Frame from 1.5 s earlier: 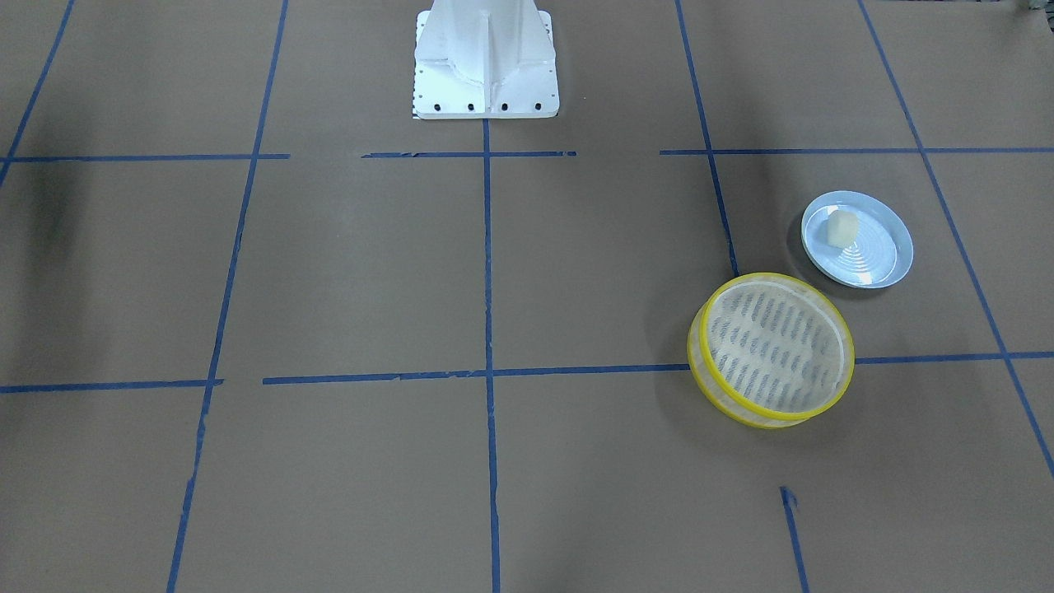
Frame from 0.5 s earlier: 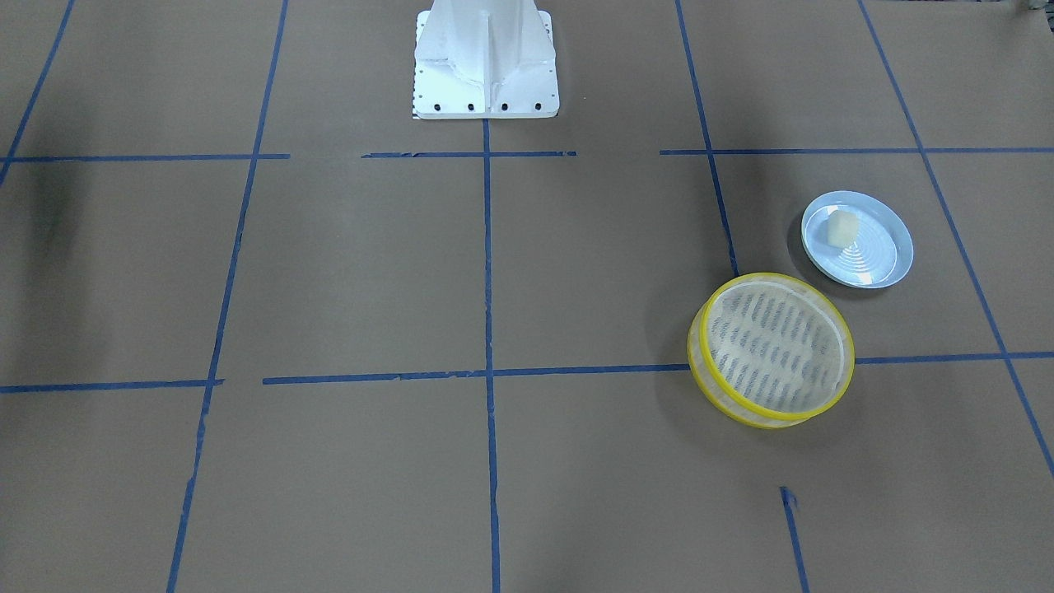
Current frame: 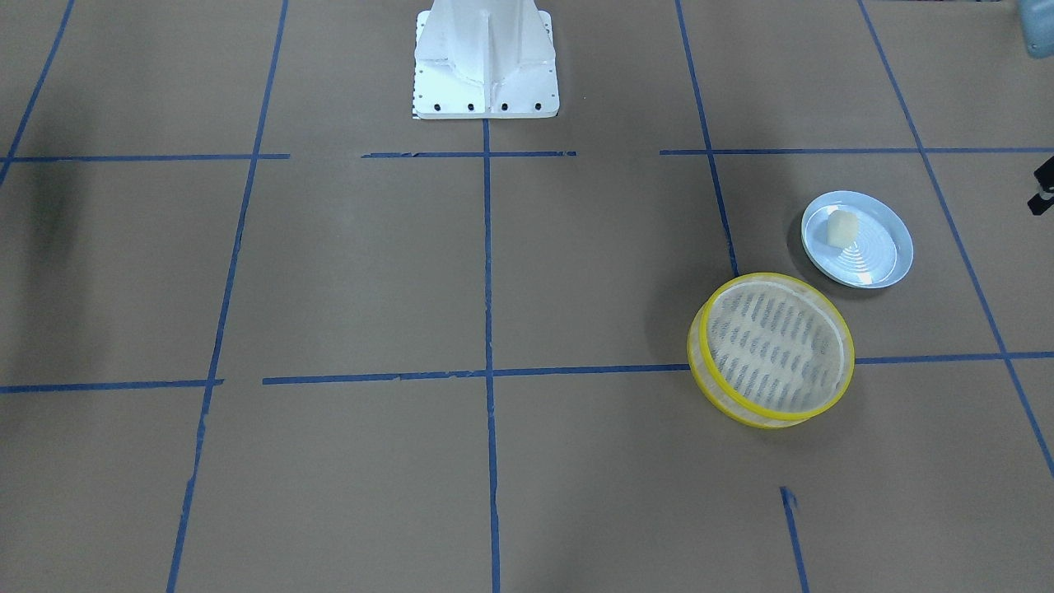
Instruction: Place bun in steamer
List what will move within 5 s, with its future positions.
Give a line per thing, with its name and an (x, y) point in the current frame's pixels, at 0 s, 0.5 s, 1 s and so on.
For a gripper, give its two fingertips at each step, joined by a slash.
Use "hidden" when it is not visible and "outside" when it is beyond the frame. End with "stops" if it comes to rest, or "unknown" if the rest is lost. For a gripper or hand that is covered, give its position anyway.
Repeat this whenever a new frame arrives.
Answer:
robot's left gripper: outside/(1027, 209) (982, 212)/(921, 216) (912, 215)/(860, 219) (875, 219)/(826, 222) (875, 222)/(825, 226) (877, 226)/(827, 229) (877, 229)/(828, 231) (867, 227)/(820, 229) (852, 230)/(826, 231) (841, 231)/(834, 231) (845, 222)/(839, 222)

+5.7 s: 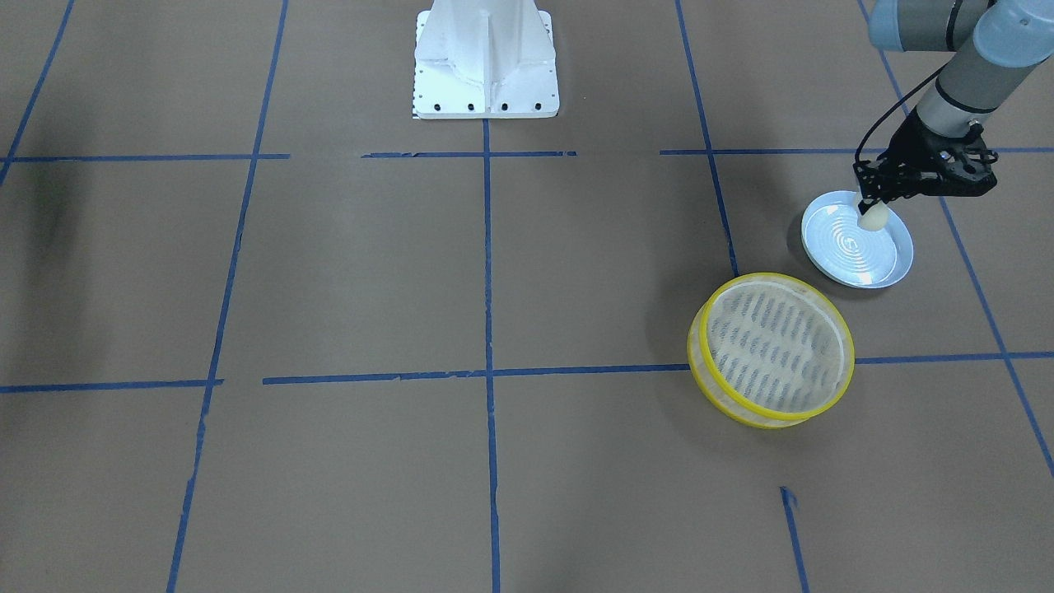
white bun: (873, 214) (838, 255) (803, 296) (785, 322) (780, 336) (777, 344) stops
robot's left gripper: (893, 220)/(885, 220) (892, 256)/(879, 256) (806, 298)/(792, 298) (780, 327)/(767, 327) (784, 341)/(770, 341) (792, 344)/(764, 343) (811, 340)/(750, 339) (833, 311)/(768, 305) (1000, 269)/(925, 262) outside outside

